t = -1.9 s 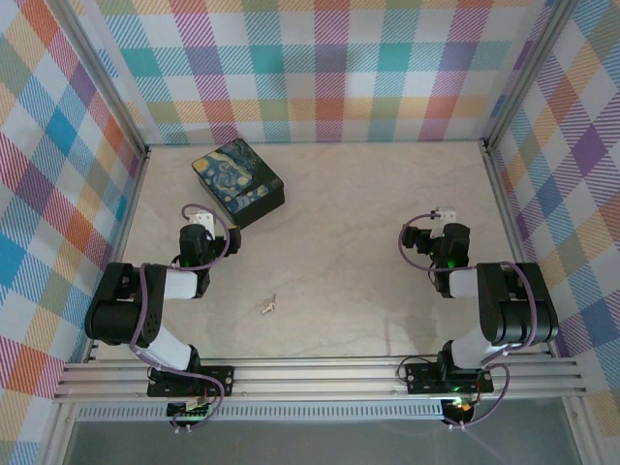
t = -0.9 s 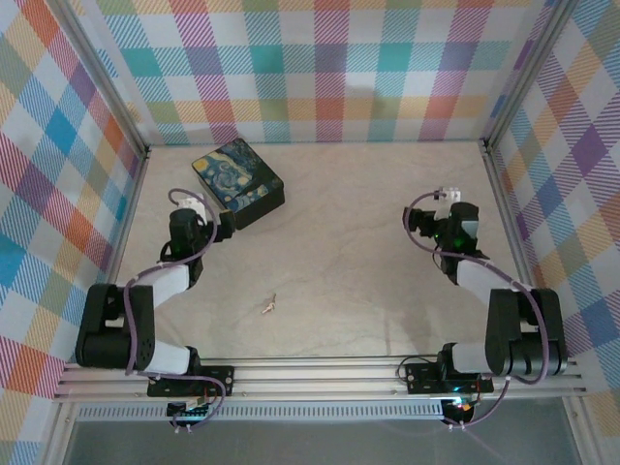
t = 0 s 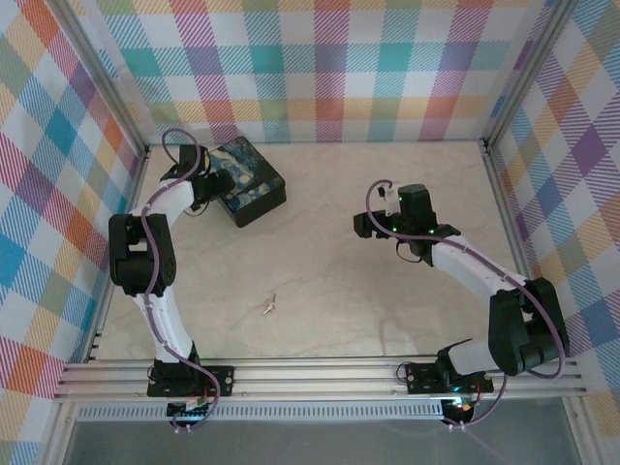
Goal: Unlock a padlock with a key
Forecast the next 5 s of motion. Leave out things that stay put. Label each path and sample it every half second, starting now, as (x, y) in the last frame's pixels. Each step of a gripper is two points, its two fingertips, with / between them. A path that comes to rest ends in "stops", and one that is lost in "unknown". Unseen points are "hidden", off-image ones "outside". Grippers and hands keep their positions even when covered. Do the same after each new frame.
Starry Night painted box: (241, 181) (300, 201) (326, 215) (313, 222) (289, 225) (274, 227) stops
small keys on a ring: (270, 305) (270, 305) (270, 305) (270, 305) (270, 305) hidden hidden (277, 312) (293, 314) hidden hidden
robot's left gripper: (202, 195)/(227, 183) (260, 191)/(278, 193) (271, 205)/(294, 208) (233, 241)/(258, 232) (212, 258)/(239, 247) (209, 253)/(236, 241) (207, 254)/(235, 244) (206, 254)/(234, 244) (232, 283)/(259, 277) stops
robot's right gripper: (361, 216)/(389, 210) (357, 219)/(385, 214) (357, 215)/(382, 213) (292, 254)/(315, 247) (287, 262)/(304, 254) (275, 310)/(287, 307) (261, 305)/(271, 307) (269, 307)/(270, 307) (294, 305)/(294, 305) (313, 312)/(321, 311) (300, 310)/(314, 306)

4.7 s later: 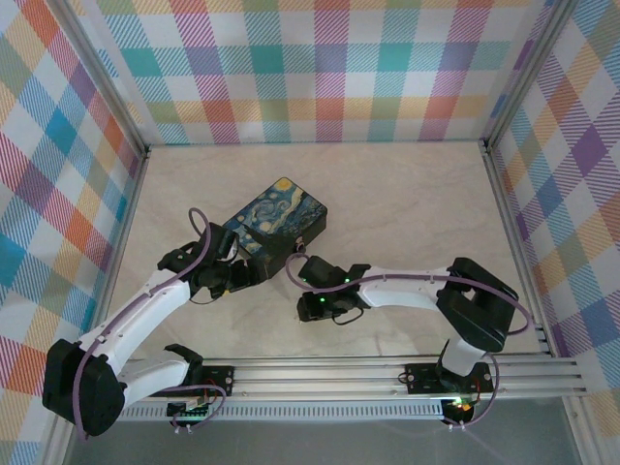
small keys on a ring: hidden hidden (302, 316) (301, 315) (295, 313) hidden (301, 296) (306, 288) (308, 289) hidden hidden
robot's left gripper: (232, 281)/(260, 275) (232, 280)/(260, 274) (231, 284)/(259, 277) (231, 284)/(259, 278) (232, 285)/(260, 279) (246, 291)/(272, 285) (272, 287)/(296, 277) (279, 279)/(295, 270) (286, 274)/(300, 265) (268, 276)/(287, 269) (264, 276)/(285, 270)
robot's right gripper: (304, 309)/(316, 306) (300, 309)/(314, 306) (304, 307)/(314, 306) (304, 307)/(313, 306) (292, 298)/(296, 298) (296, 296)/(296, 296) (305, 287)/(305, 287) (309, 283)/(309, 283) (308, 283)/(308, 283) (318, 293)/(323, 294) (317, 297)/(328, 298)

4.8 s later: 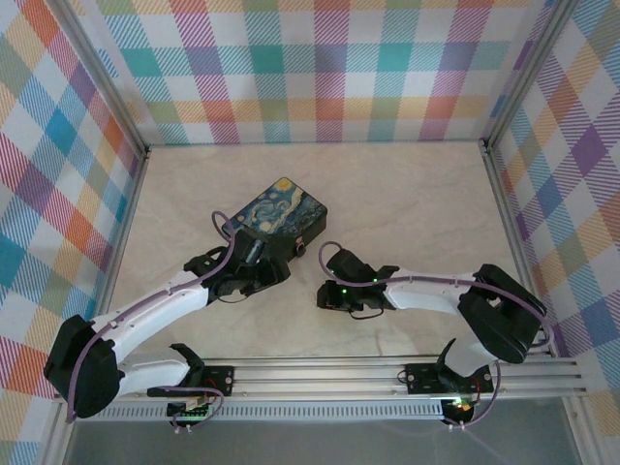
robot's left gripper: (265, 276)/(285, 270) (263, 277)/(284, 271) (262, 276)/(284, 270) (262, 275)/(284, 269) (259, 273)/(281, 268) (259, 274)/(281, 268) (260, 274)/(283, 268) (263, 272)/(286, 267) (271, 274)/(292, 267) (275, 261)/(290, 248) (270, 252)/(282, 239)
robot's right gripper: (321, 297)/(330, 297) (315, 298)/(328, 298) (311, 293)/(325, 293) (317, 300)/(331, 300) (328, 300)/(332, 300) (324, 299)/(335, 299) (327, 306)/(336, 306) (332, 299)/(333, 299) (318, 291)/(318, 291) (308, 281)/(308, 281) (289, 264)/(289, 264)

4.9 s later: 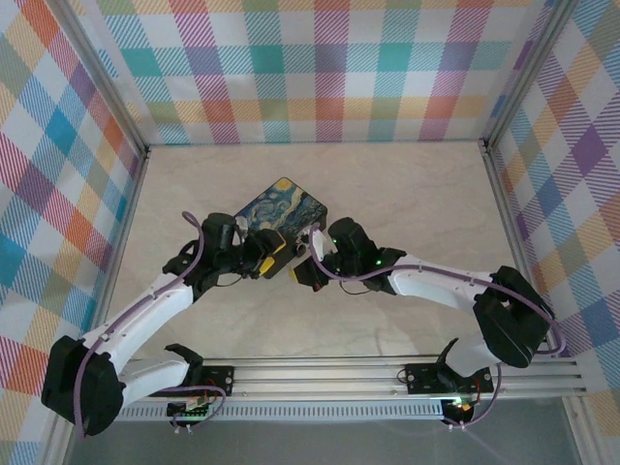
robot's left gripper: (272, 255)/(283, 241) (271, 242)/(280, 235) (276, 240)/(281, 236) (277, 237)/(281, 233) (276, 236)/(279, 232) (274, 235)/(276, 233) (272, 237)/(274, 235) (272, 237)/(274, 234) (272, 237)/(274, 235) (271, 239)/(273, 238) (247, 247)/(250, 245)
robot's right gripper: (292, 268)/(292, 268) (290, 248)/(290, 248) (288, 245)/(288, 245) (284, 243)/(284, 243) (282, 243)/(282, 243) (283, 239)/(283, 239) (282, 237)/(282, 237) (281, 239)/(281, 239) (279, 237)/(279, 237) (283, 245)/(283, 245) (278, 228)/(278, 228)

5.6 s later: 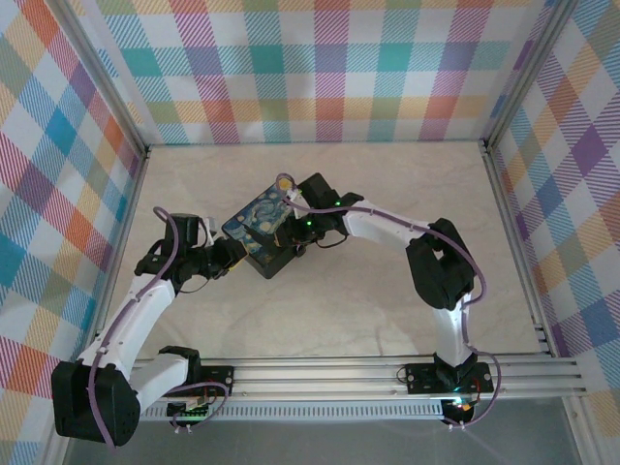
robot's left gripper: (239, 254)/(245, 250) (239, 255)/(244, 251) (239, 255)/(245, 251) (239, 255)/(245, 251) (240, 255)/(246, 251) (240, 255)/(246, 251) (240, 255)/(246, 251) (239, 258)/(245, 254) (239, 250)/(247, 246) (267, 225)/(284, 226) (275, 218)/(283, 221)
robot's right gripper: (279, 238)/(286, 237) (284, 237)/(294, 236) (282, 240)/(295, 244) (282, 237)/(294, 243) (285, 231)/(297, 240) (285, 229)/(297, 239) (282, 226)/(295, 236) (283, 227)/(294, 235) (291, 230)/(306, 237) (302, 237)/(313, 240) (326, 250)/(334, 253)

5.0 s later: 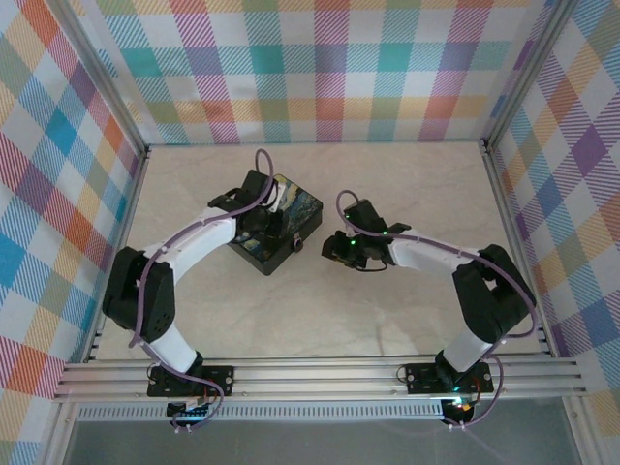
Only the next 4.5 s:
robot's left gripper: (275, 219)/(284, 222) (273, 224)/(283, 229) (269, 227)/(278, 232) (275, 225)/(276, 225) (269, 220)/(269, 220) (266, 227)/(269, 228) (258, 223)/(274, 228) (254, 222)/(268, 225) (258, 229)/(265, 231) (262, 222)/(263, 223)

